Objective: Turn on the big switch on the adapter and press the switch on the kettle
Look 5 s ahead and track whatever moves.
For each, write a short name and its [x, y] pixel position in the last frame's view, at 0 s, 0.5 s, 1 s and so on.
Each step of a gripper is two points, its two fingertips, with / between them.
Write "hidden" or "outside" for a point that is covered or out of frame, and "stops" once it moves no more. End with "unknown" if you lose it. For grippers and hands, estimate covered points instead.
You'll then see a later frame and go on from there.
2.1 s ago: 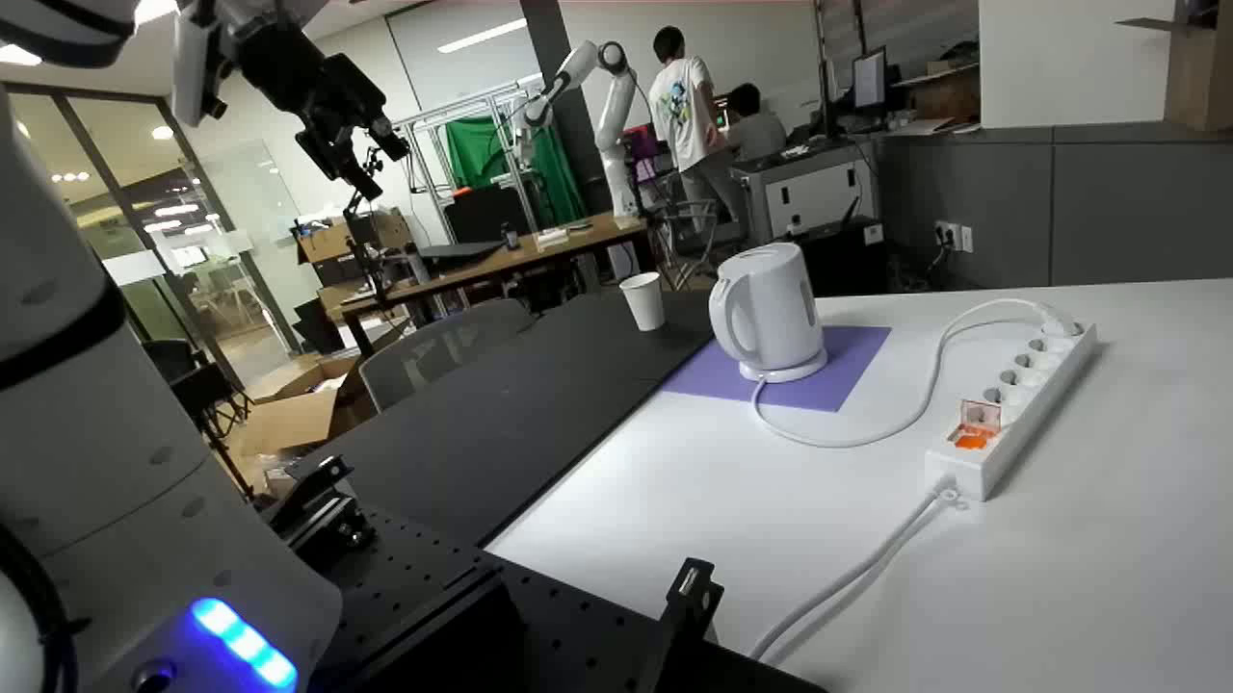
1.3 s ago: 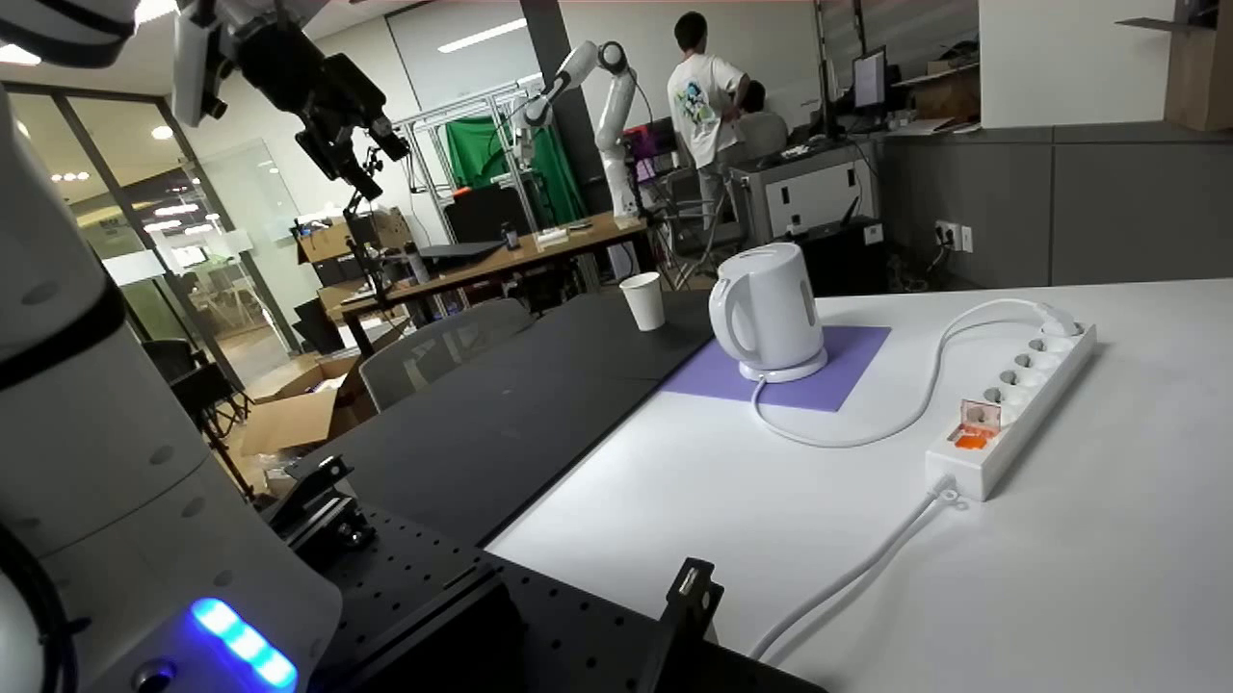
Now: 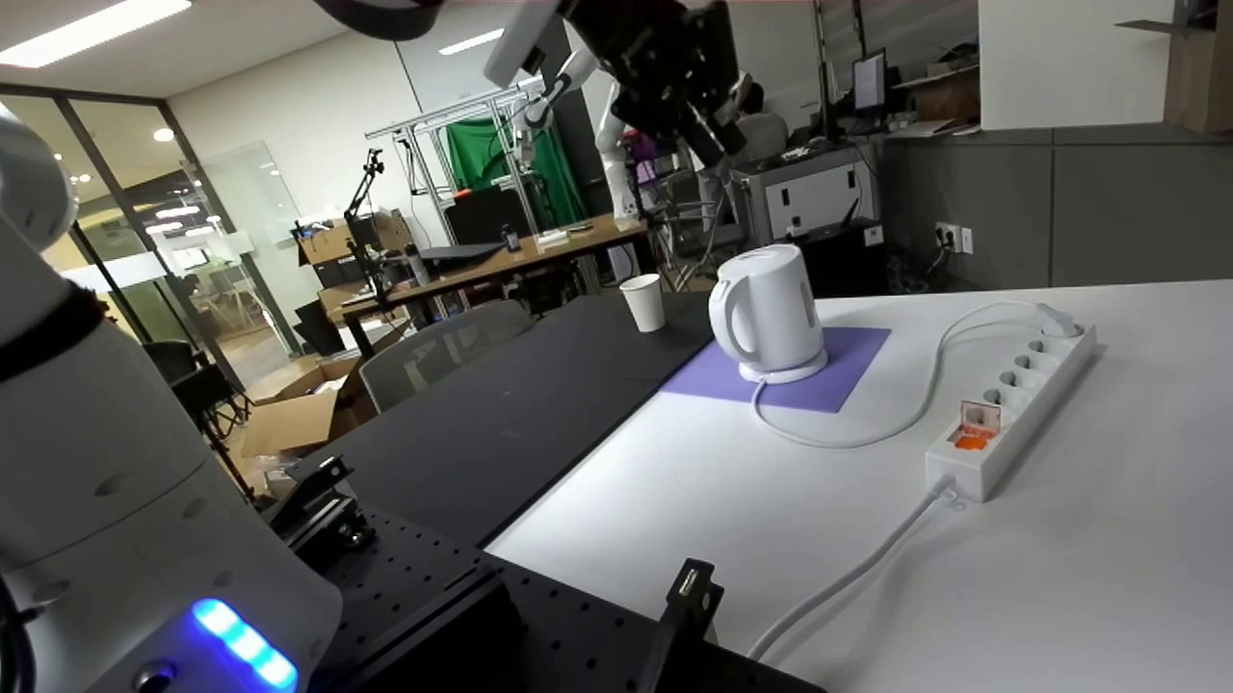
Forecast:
gripper: [739, 140]/[716, 155] [775, 198]/[774, 199] [773, 198]/[772, 198] [826, 229]/[825, 229] [920, 347]/[919, 347] [966, 399]/[965, 399] [981, 418]/[980, 418] [979, 428]/[978, 428] stops

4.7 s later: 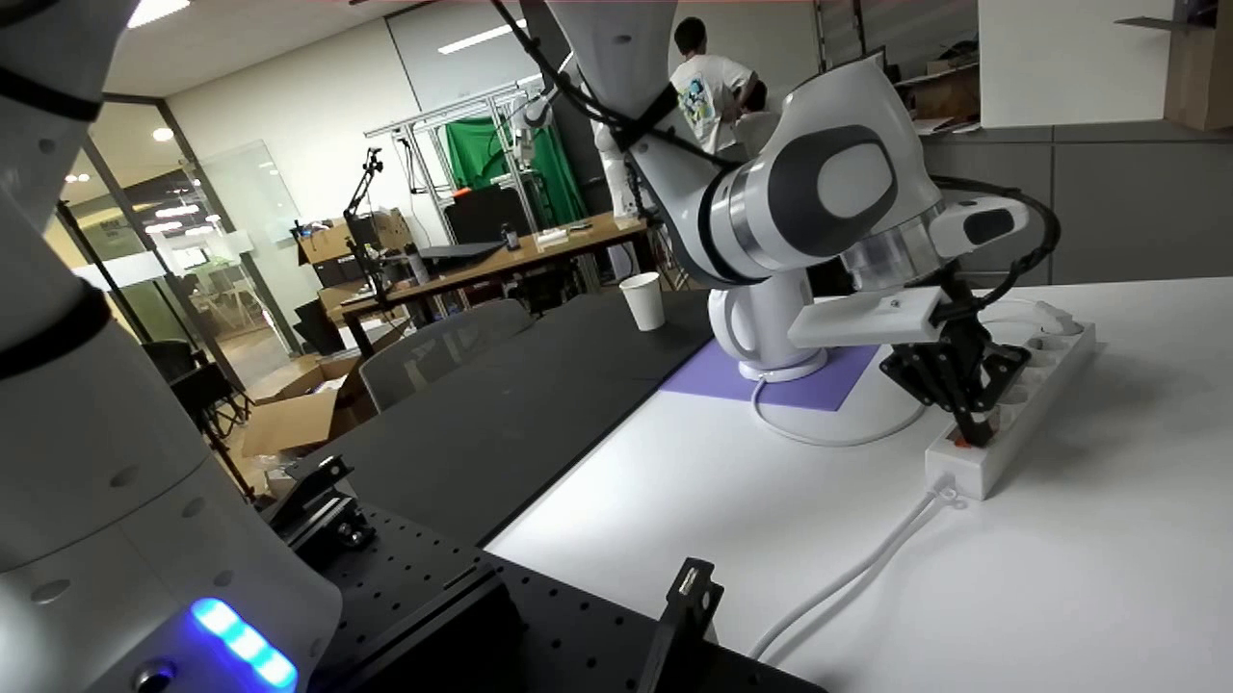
white power strip with orange switch: [1013, 406] [1013, 407] [1013, 408] [1021, 413] [1050, 437] [1060, 448] [1058, 442] [1052, 432] stops
gripper: [981, 435]/[980, 435] [975, 431]/[974, 431] [975, 436]/[974, 436] [989, 443]/[988, 443] [1054, 487]/[1053, 487] [1063, 501]/[1062, 500] [1044, 472]/[1043, 471] [924, 328]/[924, 328] [799, 291]/[798, 291] [709, 294]/[708, 294] [688, 296]/[687, 296]

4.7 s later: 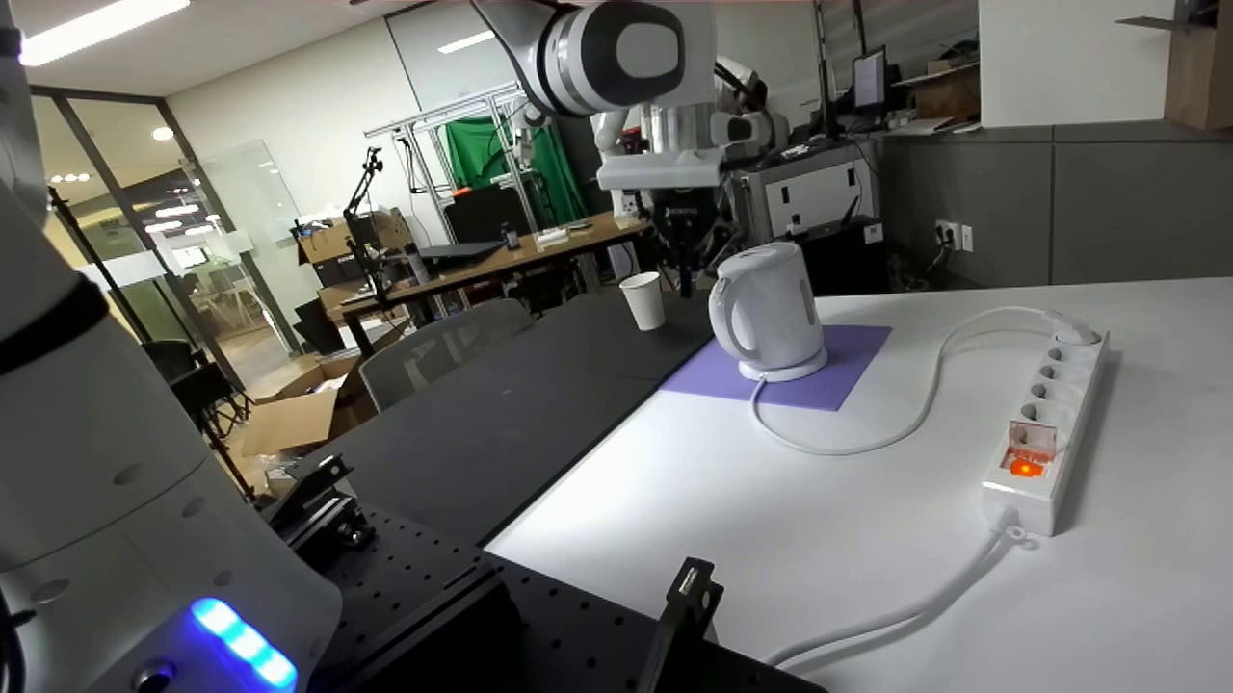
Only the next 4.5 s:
gripper: [691, 295]/[691, 295] [693, 293]/[693, 293] [706, 295]/[706, 295] [708, 293]/[707, 293] [713, 286]/[712, 286] [717, 283]/[716, 283] [719, 270]/[718, 270] [716, 260]/[715, 260] [719, 251]/[718, 251] [715, 241]/[713, 241]

